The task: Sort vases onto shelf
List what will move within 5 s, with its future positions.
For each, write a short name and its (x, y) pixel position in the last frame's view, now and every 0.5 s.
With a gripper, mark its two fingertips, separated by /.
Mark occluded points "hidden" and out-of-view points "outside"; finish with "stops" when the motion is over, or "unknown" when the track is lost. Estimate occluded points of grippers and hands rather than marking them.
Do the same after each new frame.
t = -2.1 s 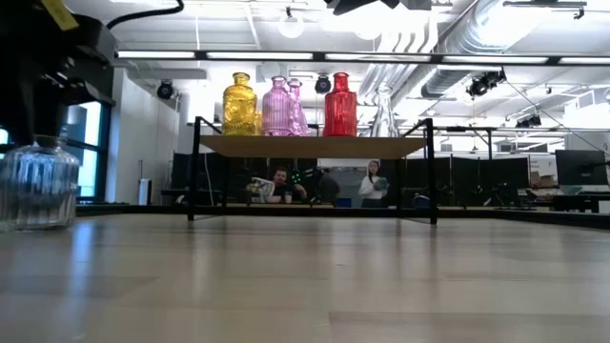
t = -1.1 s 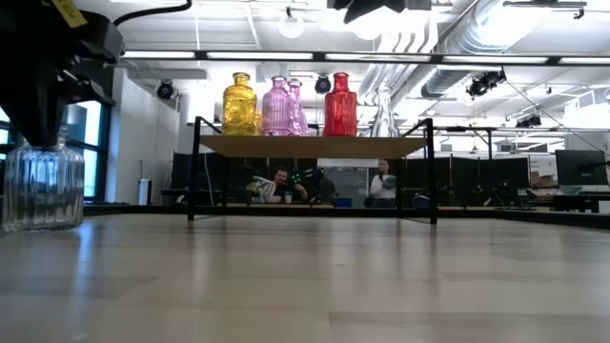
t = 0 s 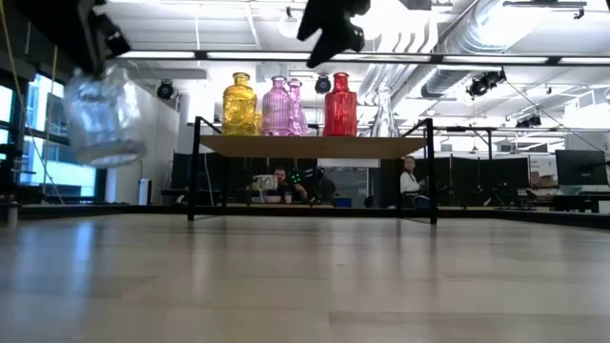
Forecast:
clear ribbed glass vase: (104, 115) (146, 85) (188, 54) (216, 33) (223, 29) (230, 24) (231, 26) (232, 27) (237, 16) (283, 10) (320, 16)
robot's left gripper: (99, 80)/(97, 78) (169, 29)/(168, 27) (199, 1)/outside (204, 2)/outside outside outside outside outside outside outside outside
robot's right gripper: (303, 39)/(311, 64) outside/(254, 14) (223, 3)/(233, 35) (214, 1)/(225, 34) outside/(223, 32) outside/(227, 37) outside/(225, 34) outside/(227, 35) outside/(229, 33) outside/(277, 8) (305, 7)/(317, 22)

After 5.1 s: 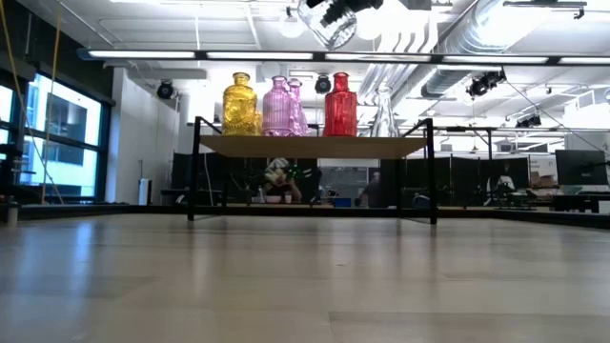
clear ribbed glass vase: (327, 17) (359, 27) (379, 44) (383, 67) (384, 74) (389, 81) (394, 85) (395, 103) (394, 112) (392, 114) (389, 113)
robot's right gripper: (310, 6)/(321, 21) (345, 23)/(352, 34) (368, 36)/(376, 49) (365, 66)/(377, 73) (367, 72)/(381, 78) (372, 76)/(390, 81) (375, 78)/(399, 83) (373, 96)/(399, 98) (374, 108)/(400, 110) (372, 116)/(398, 118) (369, 122)/(399, 124)

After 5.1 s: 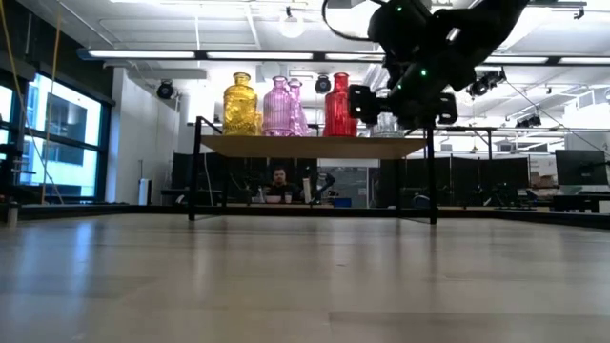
robot's left gripper: outside outside outside outside outside (159, 6)/outside (146, 41)/(144, 31) (155, 86)/(153, 76) (163, 98)/(161, 91) stops
robot's right gripper: (366, 124)/(396, 126) (364, 125)/(394, 129) (367, 113)/(397, 116) (367, 105)/(397, 108) (368, 65)/(396, 70) (362, 21)/(382, 41) (357, 12)/(372, 39) (357, 12)/(366, 43) (372, 19)/(372, 52) (416, 45)/(409, 78) (426, 51)/(418, 81)

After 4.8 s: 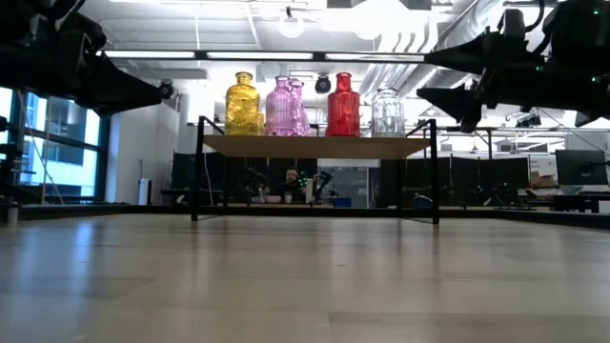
robot's left gripper: (163, 99)/(162, 93) (163, 100)/(163, 94) (163, 100)/(163, 94) (163, 100)/(163, 94) (163, 100)/(163, 94) (163, 100)/(163, 95) (163, 82)/(165, 74) (161, 43)/(160, 28) (204, 16)/(209, 4) (265, 24)/(275, 16) (286, 50)/(297, 45)
robot's right gripper: (424, 59)/(416, 90) (439, 25)/(431, 55) (443, 36)/(432, 65) (437, 64)/(429, 88) (459, 19)/(444, 45) outside/(475, 12) (489, 17)/(467, 51) (476, 45)/(462, 76) stops

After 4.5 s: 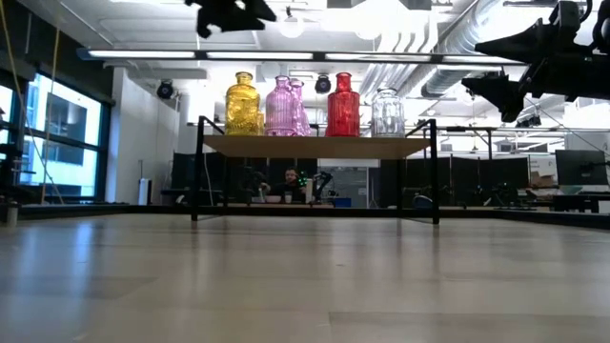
robot's left gripper: (265, 24)/(275, 16) (286, 50)/(297, 45) (282, 50)/(294, 43) (273, 56)/(285, 47) (278, 72)/(290, 63) (280, 68)/(291, 58) (277, 68)/(284, 63) (277, 69)/(280, 67) (272, 71)/(272, 71) (279, 84)/(279, 84) (281, 84)/(281, 84)

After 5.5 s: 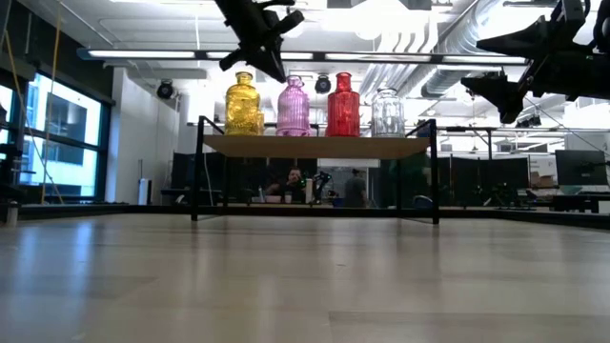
robot's left gripper: (284, 82)/(284, 82) (270, 33)/(270, 33) (224, 23)/(224, 23) (210, 64)/(210, 64) (187, 90)/(187, 90) (183, 116)/(183, 116) (180, 119)/(180, 119) (172, 66)/(172, 66) (158, 32)/(157, 32) stops
robot's right gripper: (474, 47)/(460, 80) (473, 54)/(460, 86) (471, 64)/(459, 95) (470, 73)/(459, 102) (470, 68)/(459, 96) (469, 81)/(459, 106) (470, 81)/(459, 106) (477, 72)/(461, 100) stops

